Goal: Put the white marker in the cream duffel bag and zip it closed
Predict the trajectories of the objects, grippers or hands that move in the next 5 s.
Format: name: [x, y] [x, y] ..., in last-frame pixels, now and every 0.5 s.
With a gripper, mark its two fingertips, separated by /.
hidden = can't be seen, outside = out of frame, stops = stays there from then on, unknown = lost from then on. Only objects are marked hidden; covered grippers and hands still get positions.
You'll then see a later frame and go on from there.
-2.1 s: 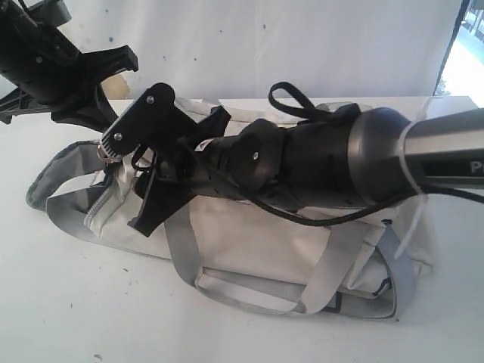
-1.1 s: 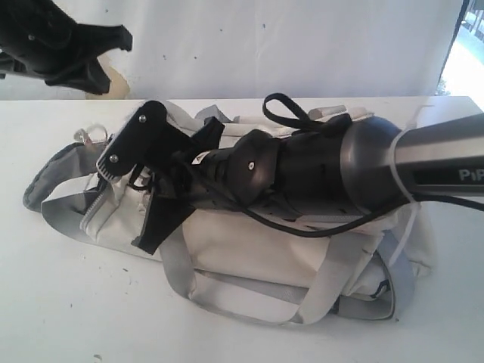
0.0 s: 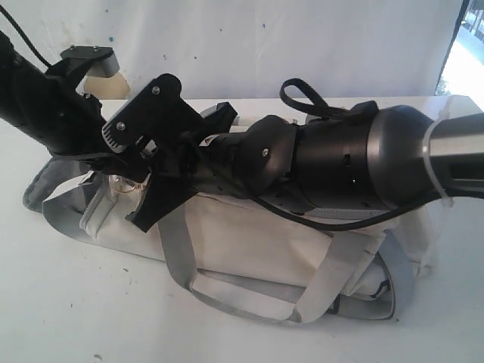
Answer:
robot's left gripper: [116, 167]/[152, 181] [134, 165]/[153, 177] [137, 181]/[138, 182] [119, 173]/[120, 174] [118, 153]/[119, 153] [126, 147]/[127, 147] [119, 201]/[119, 201] [105, 207]/[105, 207] [103, 181]/[104, 181] [117, 177]/[118, 178] [135, 156]/[136, 156]
robot's right gripper: [147, 166]/[150, 162] [148, 163]/[150, 160] [147, 165]/[150, 162] [161, 195]/[164, 192] [162, 207]/[165, 204] [166, 208]/[169, 205] [167, 209]/[169, 206] [166, 208]/[168, 204] [166, 204]/[168, 201] [159, 226]/[174, 206] [160, 223]/[177, 203]

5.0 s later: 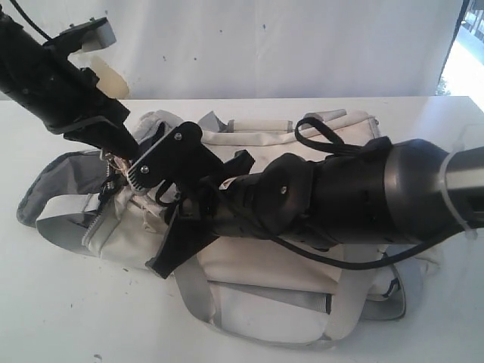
cream duffel bag: [244, 213] [244, 213] [242, 213] [237, 215] [234, 214] [233, 212] stops
robot's left gripper: [135, 156]/[136, 156] [143, 145]/[144, 145] [132, 132]/[133, 132] [127, 112]/[128, 112] [128, 82]/[129, 82] [127, 72]/[128, 72] [123, 74]/[124, 74] [103, 67]/[133, 73] [98, 58]/[132, 61] [39, 117]/[57, 118] outside
robot's right gripper: [160, 223]/[177, 203] [167, 230]/[169, 227] [164, 228]/[166, 225] [160, 196]/[162, 193] [158, 199]/[160, 195] [160, 207]/[162, 203] [178, 199]/[180, 195] [173, 219]/[189, 194] [181, 176]/[214, 169] [348, 203]/[350, 203] [440, 195]/[440, 195]

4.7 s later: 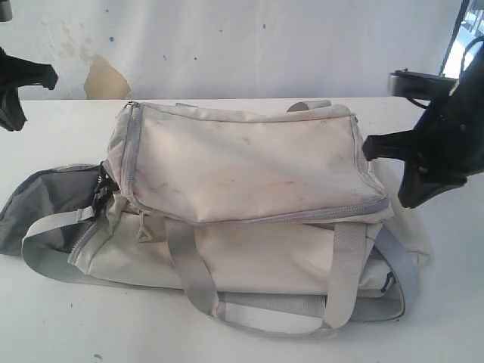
robot's left gripper: [21, 126]/[22, 126] outside outside outside outside outside outside outside outside outside outside
robot's right gripper: [400, 202]/[401, 202] [446, 192]/[446, 192] [467, 191]/[468, 191] outside outside outside outside outside outside outside outside

